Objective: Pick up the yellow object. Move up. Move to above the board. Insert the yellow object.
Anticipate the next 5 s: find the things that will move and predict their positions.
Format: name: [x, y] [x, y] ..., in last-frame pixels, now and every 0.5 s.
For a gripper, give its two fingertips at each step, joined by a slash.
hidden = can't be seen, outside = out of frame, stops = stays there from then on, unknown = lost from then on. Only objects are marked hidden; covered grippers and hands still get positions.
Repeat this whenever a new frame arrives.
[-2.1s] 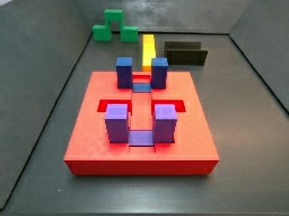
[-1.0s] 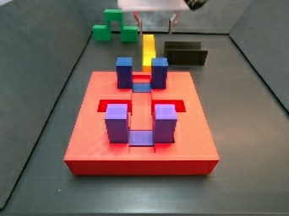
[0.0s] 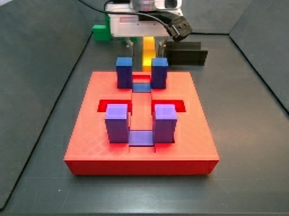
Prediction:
yellow bar: [149, 52] [147, 52] [145, 52] [145, 48] [146, 41] [147, 35] hidden hidden hidden hidden hidden
gripper: [159, 55]/[134, 55] [152, 55]/[141, 55] [151, 54]/[140, 54] [151, 56]/[140, 56] [152, 54]/[141, 54] [153, 24]/[140, 24] outside outside outside outside outside

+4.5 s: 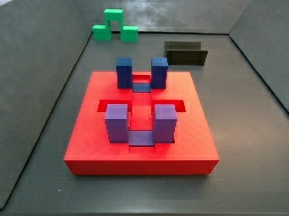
yellow bar: hidden hidden [141, 28] [142, 56] [141, 72] [139, 75] [141, 76] [139, 78] [139, 81] [141, 83] [142, 86]
gripper: outside outside [153, 24]/[126, 25] [157, 60]/[134, 62] [152, 70]/[131, 71] [151, 72]/[130, 73] [152, 73]/[131, 74] [151, 75]/[129, 76] [149, 78]/[127, 78] [150, 80]/[129, 80] [154, 81]/[132, 81]

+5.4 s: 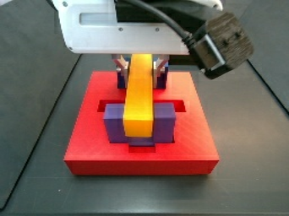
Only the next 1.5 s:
yellow bar: [140, 89] [139, 94] [140, 101] [140, 107]
gripper: [151, 85]/[130, 84] [150, 89]/[129, 88] [150, 95]/[130, 94] [150, 101]/[131, 101]

